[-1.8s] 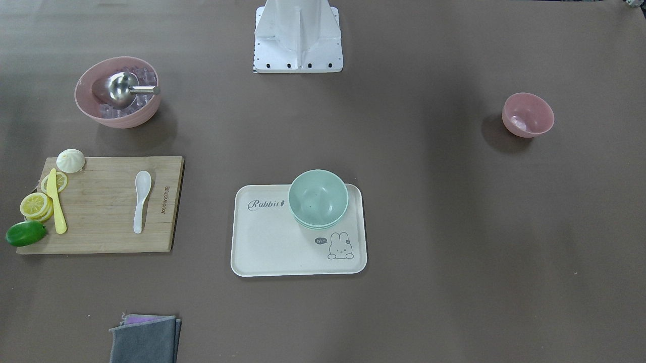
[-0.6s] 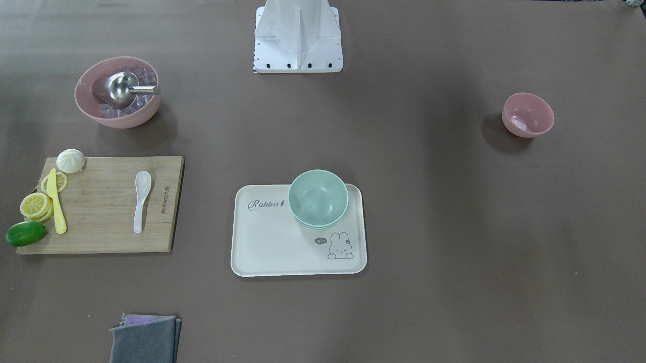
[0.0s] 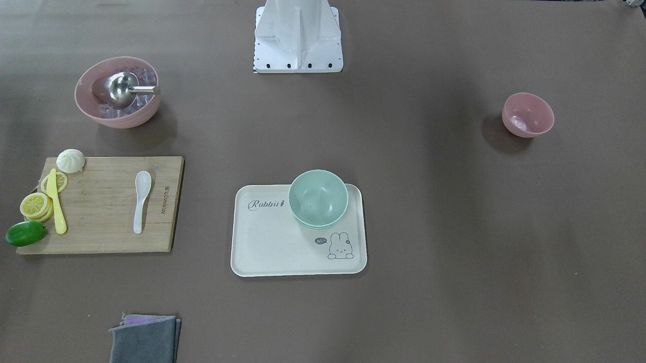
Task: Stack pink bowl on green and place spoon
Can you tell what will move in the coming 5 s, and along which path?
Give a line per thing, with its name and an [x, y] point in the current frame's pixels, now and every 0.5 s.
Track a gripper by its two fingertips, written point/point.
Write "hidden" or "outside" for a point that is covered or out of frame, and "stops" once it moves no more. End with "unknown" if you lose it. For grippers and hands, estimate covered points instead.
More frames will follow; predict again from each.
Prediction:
robot's left gripper: outside outside outside outside outside/[645, 144] outside/[618, 133] [590, 121]/[565, 117] [570, 117]/[547, 114] [560, 117]/[543, 115] [551, 118]/[542, 116] [543, 112]/[542, 112]

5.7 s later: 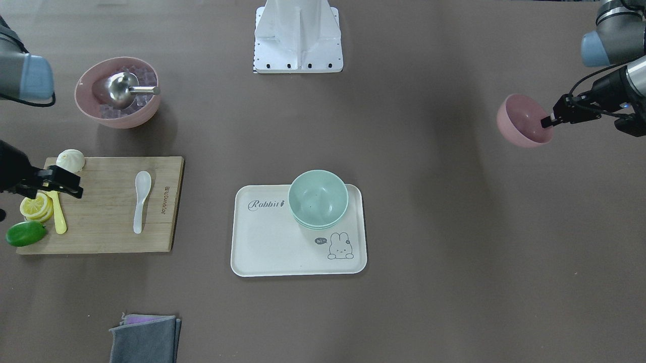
small pink bowl: [525, 121] [479, 131] [432, 140] [407, 145] [394, 149] [367, 160] [340, 170] [322, 179] [320, 184] stops
robot's left gripper: [542, 126]/[542, 126] [493, 142]/[492, 142] [445, 142]/[443, 142] [430, 146]/[430, 146] [427, 146]/[426, 146] [409, 147]/[408, 147] [363, 158]/[362, 159] [348, 181]/[347, 181] [345, 185]/[344, 185] stops
robot's right gripper: [85, 196]/[42, 196] [143, 219]/[104, 218] [155, 219]/[120, 218] [158, 216]/[136, 216] [150, 216]/[144, 216] [154, 222]/[147, 222] [156, 225]/[149, 225] [156, 221]/[149, 221] stops

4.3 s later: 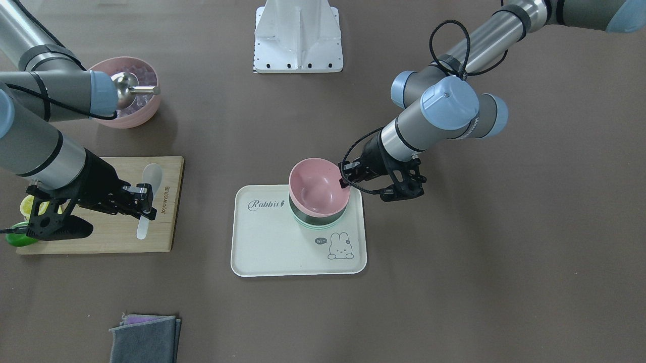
white spoon: [149, 197] [148, 198] [160, 194] [173, 190] [225, 190] [279, 190] [308, 193] [312, 201] [315, 209] stops
robot's left gripper: [344, 185]/[343, 185] [342, 184]/[341, 184] [348, 184]/[333, 184] [372, 185]/[341, 184] [474, 185]/[445, 178] [535, 185]/[504, 176] [536, 187]/[504, 178] [536, 188]/[504, 179] [559, 198]/[525, 193] [635, 198]/[599, 199] outside
robot's right gripper: [156, 218]/[149, 219] [154, 219]/[147, 219] [154, 218]/[147, 219] [177, 213]/[170, 213] [256, 199]/[249, 200] [305, 209]/[298, 210] [316, 210]/[309, 211] [328, 207]/[297, 210] [294, 211]/[254, 214] [148, 207]/[96, 212] outside

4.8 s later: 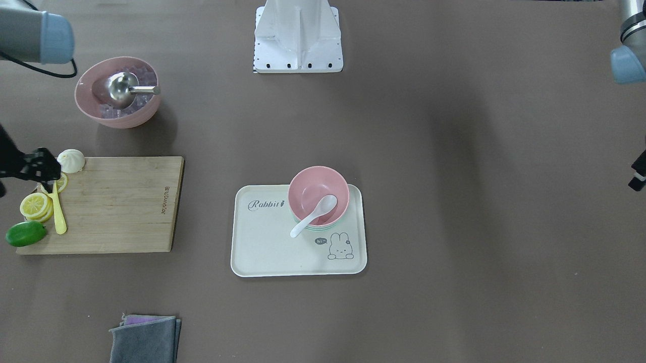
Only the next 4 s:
robot's left gripper: outside/[633, 189] outside outside stops
robot's right gripper: [53, 191]/outside outside outside outside outside outside outside stops

